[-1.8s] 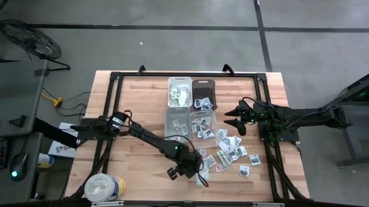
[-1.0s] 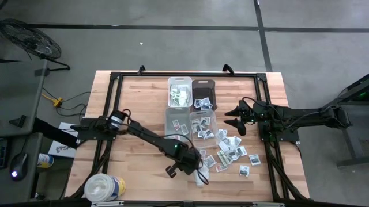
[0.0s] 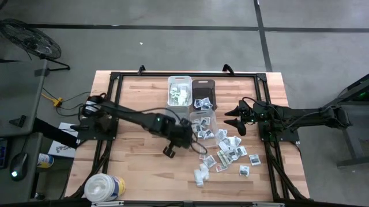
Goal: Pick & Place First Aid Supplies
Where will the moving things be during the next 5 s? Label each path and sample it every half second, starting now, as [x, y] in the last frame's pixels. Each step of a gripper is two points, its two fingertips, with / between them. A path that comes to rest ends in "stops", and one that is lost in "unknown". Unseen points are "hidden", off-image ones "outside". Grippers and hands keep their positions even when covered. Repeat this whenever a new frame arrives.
robot's left gripper: [186, 142]/[186, 142] [184, 111]/[184, 111] [181, 96]/[181, 96] [179, 90]/[179, 93] [182, 93]/[180, 99] [191, 114]/[187, 120] [191, 138]/[187, 145] [191, 160]/[190, 168] [200, 164]/[198, 172] [198, 170]/[196, 177] [197, 169]/[196, 176]

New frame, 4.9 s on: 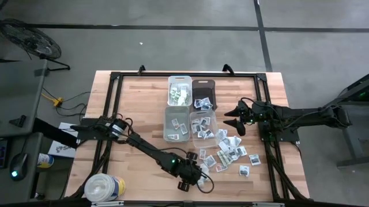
robot's left gripper: [198, 168]/[196, 176] [196, 171]/[195, 174] [193, 176]/[193, 176] [192, 172]/[192, 172] [191, 158]/[191, 158] [190, 131]/[190, 131] [186, 105]/[186, 105] [178, 86]/[178, 86] [176, 85]/[176, 85] [176, 86]/[174, 90] [183, 101]/[181, 105]

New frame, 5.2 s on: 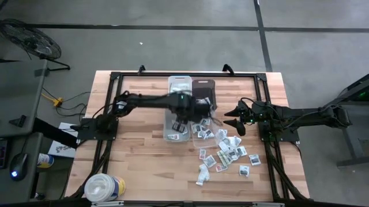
robot's left gripper: [186, 111]/[184, 116] [199, 143]/[196, 148] [203, 168]/[197, 176] [205, 172]/[200, 181] [205, 175]/[200, 183] [201, 173]/[198, 179] [198, 175]/[198, 176] [198, 168]/[198, 168] [195, 136]/[194, 137] [187, 102]/[187, 103] [183, 94]/[183, 94]

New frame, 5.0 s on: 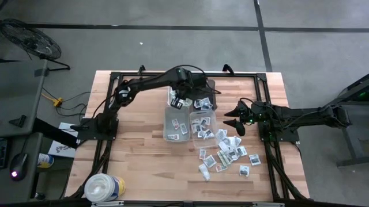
robot's left gripper: [183, 94]/[183, 94] [181, 95]/[181, 95] [181, 95]/[180, 97] [181, 88]/[178, 94] [187, 108]/[185, 115] [199, 140]/[198, 148] [207, 165]/[206, 174] [208, 171]/[208, 180] [207, 171]/[207, 179] [201, 173]/[201, 178] [198, 180]/[198, 180]

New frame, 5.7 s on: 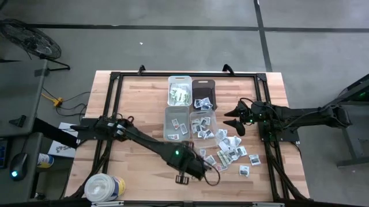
robot's left gripper: [190, 162]/[190, 162] [190, 125]/[190, 126] [187, 100]/[187, 100] [183, 97]/[182, 97] [182, 96]/[182, 97] [183, 89]/[180, 96] [195, 111]/[192, 121] [204, 144]/[198, 152] [205, 158]/[199, 166] [207, 154]/[201, 162] [205, 158]/[200, 166]

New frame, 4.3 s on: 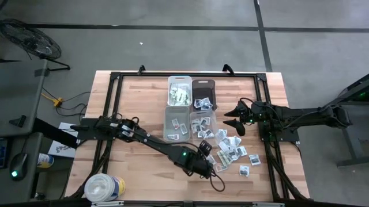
robot's left gripper: [207, 152]/[202, 159] [204, 158]/[199, 166] [205, 154]/[201, 162] [205, 153]/[201, 161] [203, 155]/[201, 160] [202, 156]/[201, 158] [201, 156]/[201, 156] [202, 156]/[202, 156] [208, 163]/[208, 163] [197, 143]/[197, 143] [186, 126]/[186, 126]

